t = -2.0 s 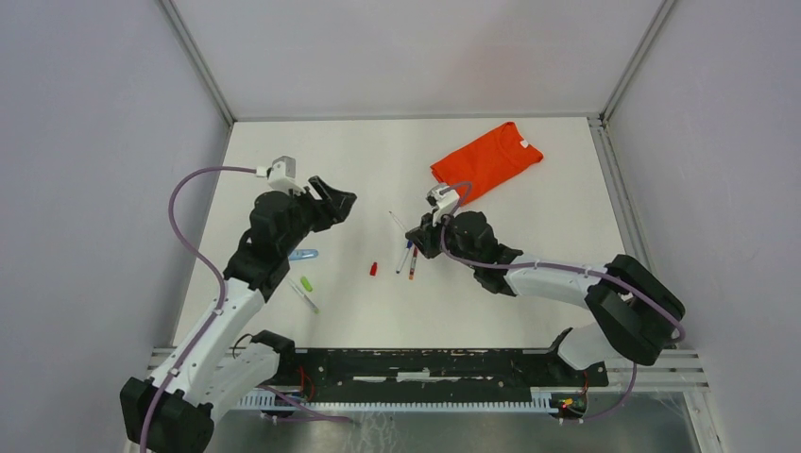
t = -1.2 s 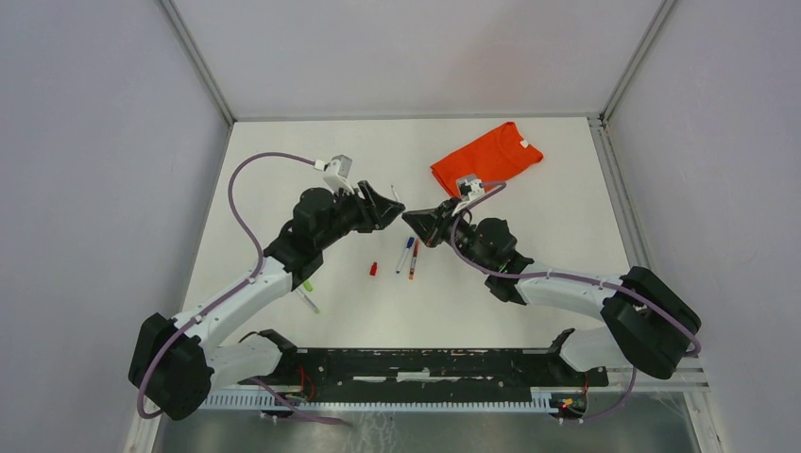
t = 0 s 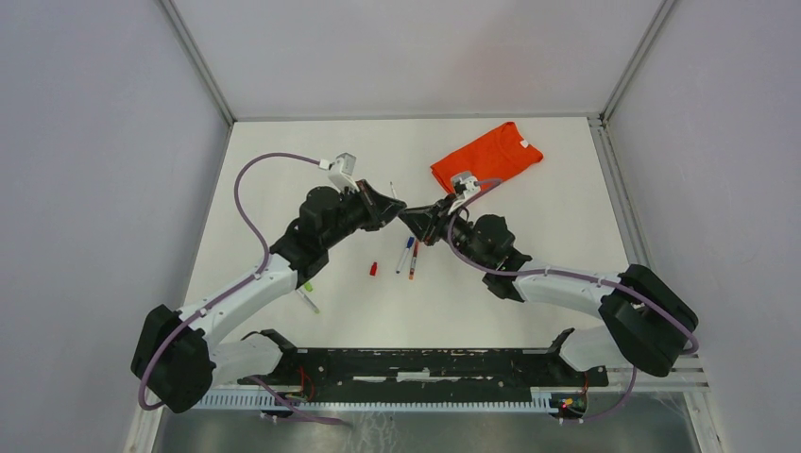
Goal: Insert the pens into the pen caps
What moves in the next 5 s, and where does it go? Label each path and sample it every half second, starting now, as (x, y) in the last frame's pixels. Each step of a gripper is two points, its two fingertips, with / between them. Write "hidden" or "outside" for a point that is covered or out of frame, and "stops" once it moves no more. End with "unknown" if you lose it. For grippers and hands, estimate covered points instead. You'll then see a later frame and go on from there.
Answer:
white pen with red tip: (397, 200) (354, 199) (315, 198) (306, 200) (296, 201) stops
robot's left gripper: (404, 204)/(404, 204) (355, 193)/(356, 193) (319, 199)/(319, 199) (303, 199)/(304, 199) (298, 201)/(299, 201) stops
robot's right gripper: (401, 211)/(405, 209) (404, 224)/(417, 215) (408, 248)/(414, 224) (397, 263)/(388, 241) (381, 278)/(368, 260) (375, 278)/(364, 265) (377, 278)/(369, 268) (375, 273)/(372, 269) (371, 269)/(369, 264) (369, 254)/(371, 245) (372, 252)/(377, 242)

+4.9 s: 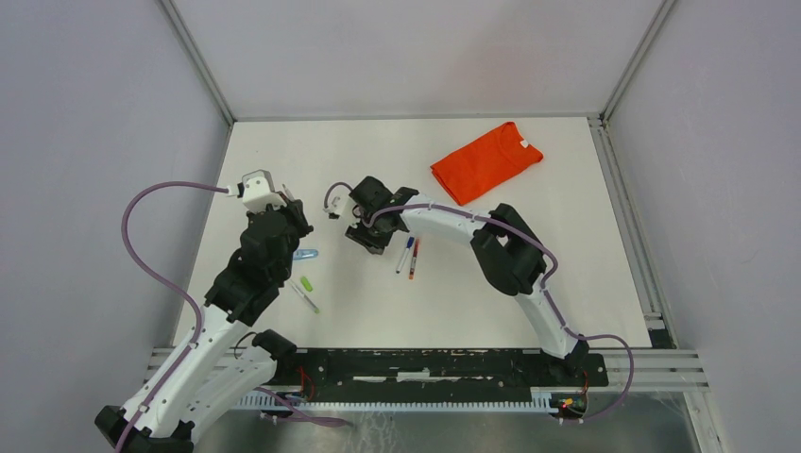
white pen with red tip: (294, 201) (294, 201) (297, 201) (300, 201) (302, 201) (303, 201) (308, 201) (343, 193) (394, 188) (428, 194) (438, 209)
red pen cap: hidden hidden hidden hidden (471, 276) (472, 278) (470, 276) hidden hidden (468, 181) (464, 176)
robot's left gripper: (297, 201)/(297, 201) (297, 201)/(297, 201) (297, 201)/(298, 201) (302, 202)/(303, 202) (305, 202)/(305, 202) (305, 202)/(306, 202) (305, 202)/(306, 202) (345, 198)/(346, 198) (408, 177)/(408, 177) (437, 199)/(438, 200) (445, 214)/(446, 214)
robot's right gripper: (372, 251)/(376, 240) (375, 251)/(378, 244) (373, 245)/(374, 243) (452, 241)/(453, 240) (467, 274)/(469, 272) (469, 277)/(472, 275) (469, 278)/(472, 275) (460, 227)/(463, 224) (472, 193)/(476, 191) (466, 180)/(469, 178) (461, 176)/(464, 174)

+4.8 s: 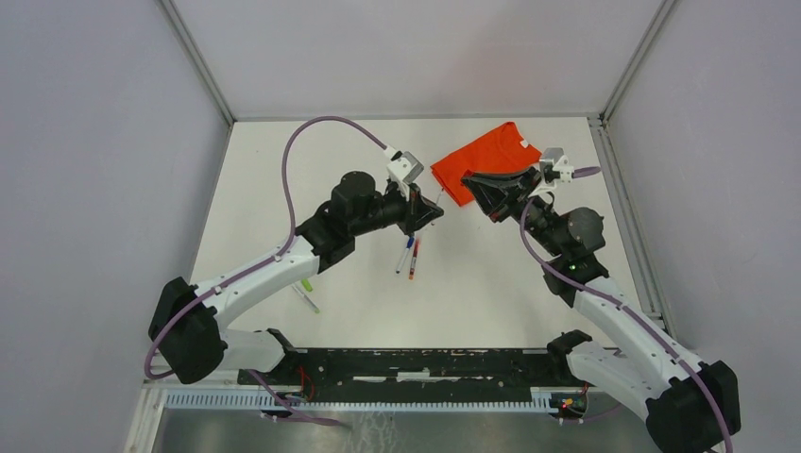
red pen cap: (467, 175) (458, 179) (454, 183) (452, 184) (451, 186) (450, 188) (449, 189) stops
robot's right gripper: (465, 175)/(467, 173) (456, 179)/(458, 177) (452, 182)/(453, 179) (450, 182)/(452, 180) (449, 185)/(451, 183) (449, 186)/(450, 184) (447, 188)/(449, 186) (444, 193)/(446, 190) (443, 194)/(445, 192) (440, 202)/(449, 189) (442, 186)/(457, 171)

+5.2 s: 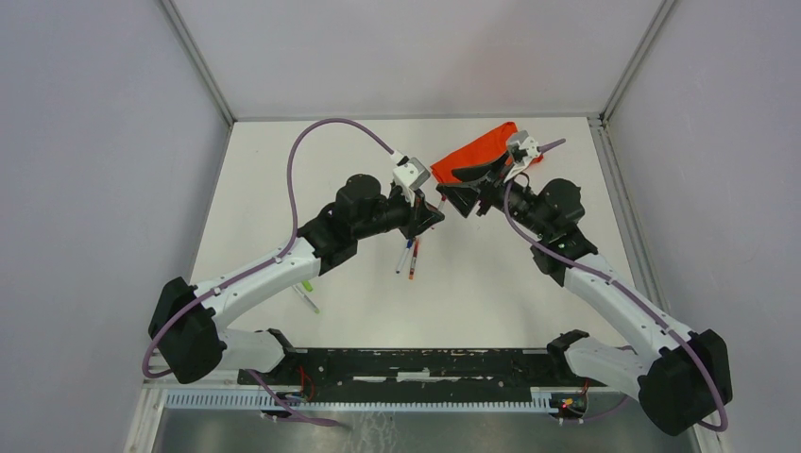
white pen with red tip: (439, 212) (439, 212) (438, 216) (434, 223) (431, 233) (431, 241) (428, 244) (436, 223) (421, 201) (412, 218) (395, 249)
red pen cap: (446, 194) (445, 195) (443, 199) (441, 209) (439, 221) (439, 231) (437, 234) (443, 207) (425, 183) (416, 198) (401, 233)
robot's left gripper: (443, 215)/(444, 215) (443, 215)/(444, 215) (443, 215)/(443, 216) (437, 224)/(437, 225) (433, 235)/(434, 236) (434, 241)/(434, 241) (429, 246)/(430, 246) (440, 223)/(441, 224) (428, 201)/(428, 201) (414, 220)/(414, 221) (394, 255)/(395, 256)
robot's right gripper: (439, 184)/(453, 170) (439, 182)/(445, 176) (440, 183)/(442, 180) (436, 197)/(438, 194) (436, 211)/(439, 210) (437, 221)/(440, 219) (432, 228)/(435, 227) (440, 200)/(444, 198) (450, 208)/(465, 194) (446, 235)/(466, 224) (448, 253)/(471, 243)

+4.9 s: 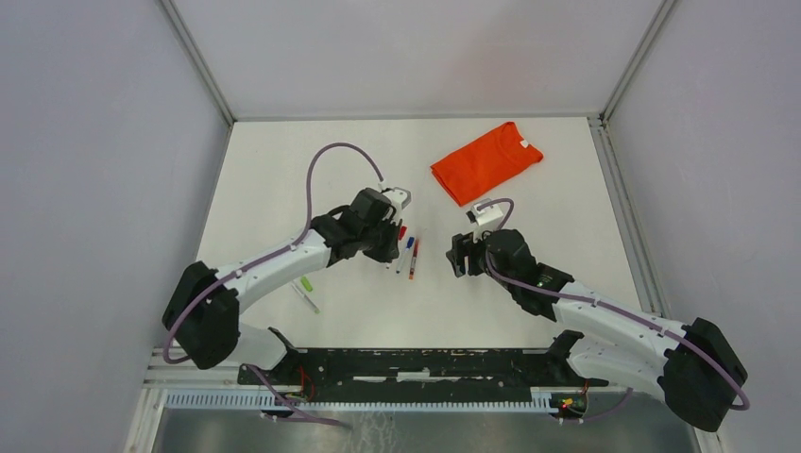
green pen cap: (307, 284) (307, 284) (307, 284) (307, 284) (307, 284) (307, 284) (307, 284) (307, 284) (308, 285) (334, 276) (359, 267)
robot's left gripper: (396, 254)/(396, 254) (392, 258)/(393, 258) (396, 258)/(397, 258) (393, 258)/(399, 259) (376, 231)/(386, 232) (328, 240)/(338, 237) (298, 280)/(307, 272) (298, 285)/(305, 277) (302, 281)/(307, 277) (312, 276)/(313, 275) (361, 258)/(362, 258)

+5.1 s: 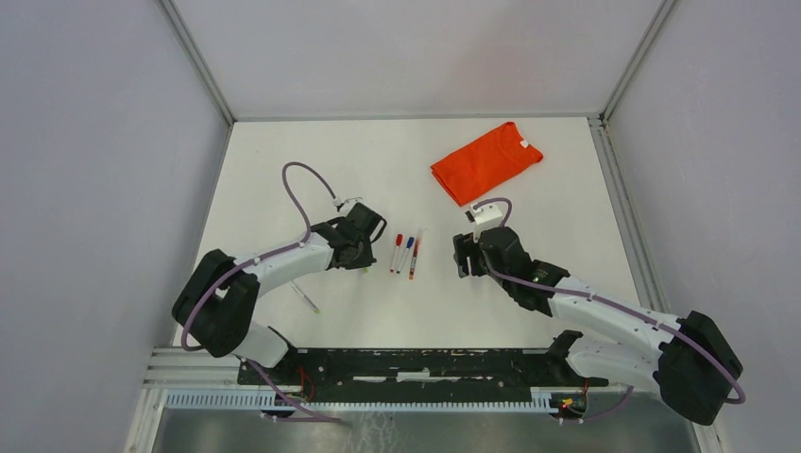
white pen with green tip: (304, 295) (304, 295) (304, 295) (304, 295) (304, 295) (305, 295) (308, 291) (316, 271) (376, 253) (392, 238) (405, 225)
robot's left gripper: (363, 261)/(364, 261) (361, 265)/(367, 265) (342, 249)/(353, 247) (300, 286)/(310, 279) (299, 297)/(308, 289) (302, 300)/(307, 294) (304, 294)/(305, 293) (308, 271)/(309, 270) (367, 250)/(369, 249) (402, 237)/(403, 236) (410, 234)/(411, 234)
robot's right gripper: (456, 254)/(480, 245) (455, 253)/(479, 244) (457, 250)/(482, 240) (457, 250)/(482, 241) (457, 250)/(482, 241) (457, 251)/(482, 242) (457, 252)/(482, 242) (455, 252)/(480, 242) (415, 257)/(434, 247) (404, 259)/(419, 252) (406, 257)/(415, 254)

